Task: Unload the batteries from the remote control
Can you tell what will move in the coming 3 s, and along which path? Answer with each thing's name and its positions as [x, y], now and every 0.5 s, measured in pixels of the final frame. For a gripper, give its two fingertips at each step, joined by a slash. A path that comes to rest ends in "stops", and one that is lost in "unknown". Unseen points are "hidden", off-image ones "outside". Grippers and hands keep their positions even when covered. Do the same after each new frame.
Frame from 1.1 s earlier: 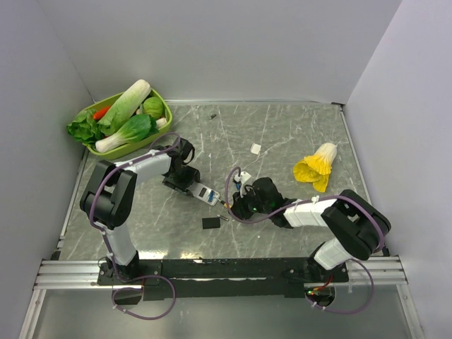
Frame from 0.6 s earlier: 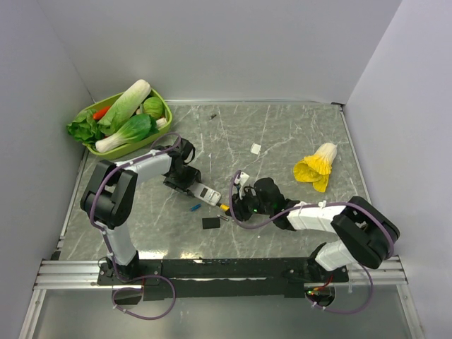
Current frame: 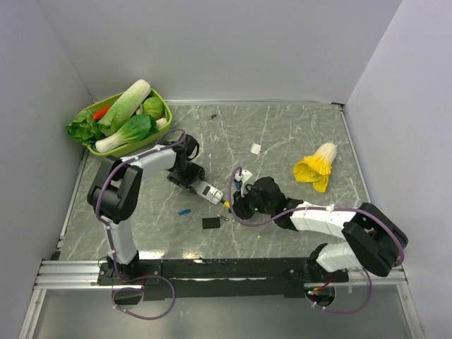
yellow-handled screwdriver: [230, 207] [238, 196] [235, 194] [232, 199] [230, 204] stops
robot's left gripper: [196, 192]/[202, 182] [191, 192]/[202, 176] [182, 176]/[196, 157] [170, 180]/[184, 162] [173, 161]/[192, 153] [175, 161]/[191, 164] [172, 161]/[187, 168]
robot's right gripper: [229, 209]/[232, 207] [239, 198]/[242, 197] [234, 197]/[237, 196] [229, 203]/[236, 202] [232, 192]/[251, 184] [259, 192]/[279, 184] [270, 191]/[290, 183]

